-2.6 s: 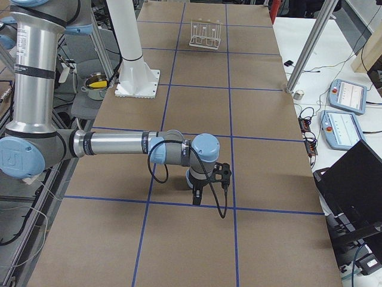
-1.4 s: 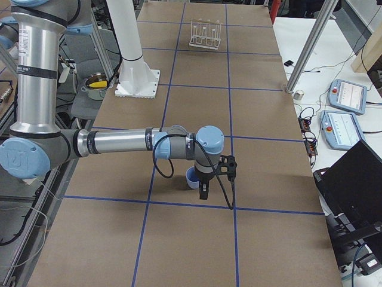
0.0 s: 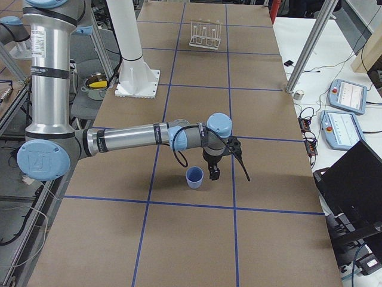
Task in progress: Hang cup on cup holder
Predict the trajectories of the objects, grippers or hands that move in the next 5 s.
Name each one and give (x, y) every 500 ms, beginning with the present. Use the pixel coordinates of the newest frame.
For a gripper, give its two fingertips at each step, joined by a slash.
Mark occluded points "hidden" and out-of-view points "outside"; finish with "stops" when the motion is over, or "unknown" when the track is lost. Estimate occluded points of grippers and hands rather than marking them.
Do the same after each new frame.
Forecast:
light blue cup: (195, 178) (195, 178) (195, 178) (195, 177) (195, 174) (195, 170) (197, 160) (201, 149) hidden hidden hidden
robot's left gripper: outside outside outside outside outside outside outside outside outside outside (229, 6)/outside
robot's right gripper: (203, 162)/(209, 179) (198, 169)/(204, 187) (197, 173)/(202, 191) (195, 174)/(200, 192) (194, 176)/(198, 192) (196, 180)/(196, 183) (201, 161)/(201, 162) (217, 128)/(217, 129) (229, 99)/(229, 100) (226, 84)/(226, 85) (217, 62)/(217, 63)

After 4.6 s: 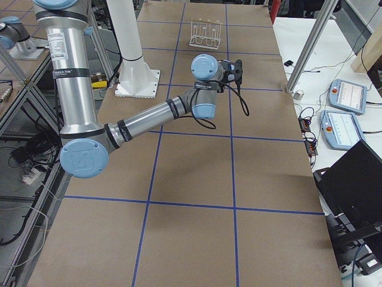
light blue cup: hidden hidden (206, 29) (201, 21) (195, 14) (192, 10) (191, 11) (190, 12) (189, 12) stops
robot's left gripper: outside (226, 8)/outside (212, 10)/outside (202, 11)/outside (199, 13)/outside (193, 16)/outside (191, 16)/outside (188, 18)/(193, 2) (188, 18)/(192, 1) stops
robot's right gripper: (225, 79)/(225, 81) (215, 58)/(215, 59) (206, 39)/(206, 40) (199, 29)/(199, 30) (193, 21)/(193, 22) (191, 21)/(191, 22) (190, 21)/(190, 22) (190, 22)/(190, 23) (189, 23)/(189, 24) (188, 23)/(188, 24) (187, 22)/(187, 27)

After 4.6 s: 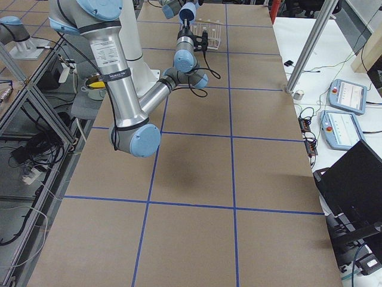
light blue cup: (187, 12) (187, 11) (191, 13) (198, 16) (206, 20) (211, 23) (215, 26) (218, 29) (222, 25) (223, 22) (221, 19)
robot's left gripper: (188, 18)/(192, 2) (186, 14)/(191, 2) (187, 14)/(191, 2) (195, 15)/(198, 3) (205, 19)/(207, 8) (211, 22)/(212, 16) (215, 24)/(215, 21) (219, 25)/(218, 25) (222, 21)/(222, 23) (225, 15)/(224, 19) (225, 9)/(223, 15)
robot's right gripper: (187, 23)/(187, 24) (187, 21)/(187, 28) (188, 20)/(187, 38) (198, 30)/(198, 48) (229, 59)/(231, 78) (242, 94)/(245, 113) (241, 130)/(245, 148) (229, 157)/(234, 175) (220, 169)/(225, 186) (214, 175)/(217, 193) (215, 178)/(216, 197)

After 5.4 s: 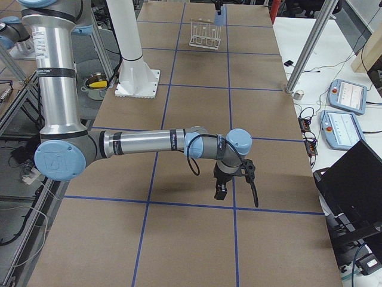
light blue cup: (220, 16) (218, 18) (217, 20) (216, 22) (216, 24) (215, 26) (214, 29) (214, 33) (213, 36) stops
robot's left gripper: (222, 11)/(220, 16) (220, 13)/(218, 18) (220, 14)/(218, 19) (219, 16)/(217, 21) (218, 19)/(217, 24) (218, 21)/(216, 26) (218, 22)/(216, 27) (217, 22)/(216, 28) (218, 20)/(215, 28) (219, 19)/(215, 26) (225, 9)/(222, 16)
robot's right gripper: (216, 178)/(217, 197) (216, 178)/(217, 197) (216, 178)/(217, 197) (216, 178)/(217, 197) (217, 178)/(217, 197) (216, 177)/(217, 197) (216, 178)/(217, 197) (216, 178)/(217, 197) (216, 178)/(217, 197) (217, 178)/(219, 197) (222, 179)/(225, 198)

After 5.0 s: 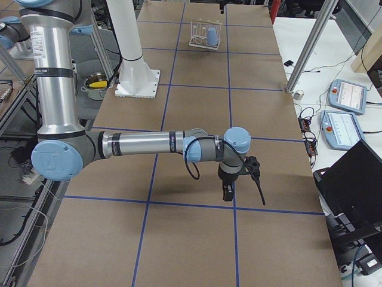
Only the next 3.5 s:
robot's left gripper: (225, 9)/(222, 16) outside/(228, 4) outside outside outside stops
robot's right gripper: (222, 179)/(225, 198) (225, 181)/(228, 201) (231, 173)/(232, 193) (228, 174)/(229, 195) (220, 183)/(219, 203) stops

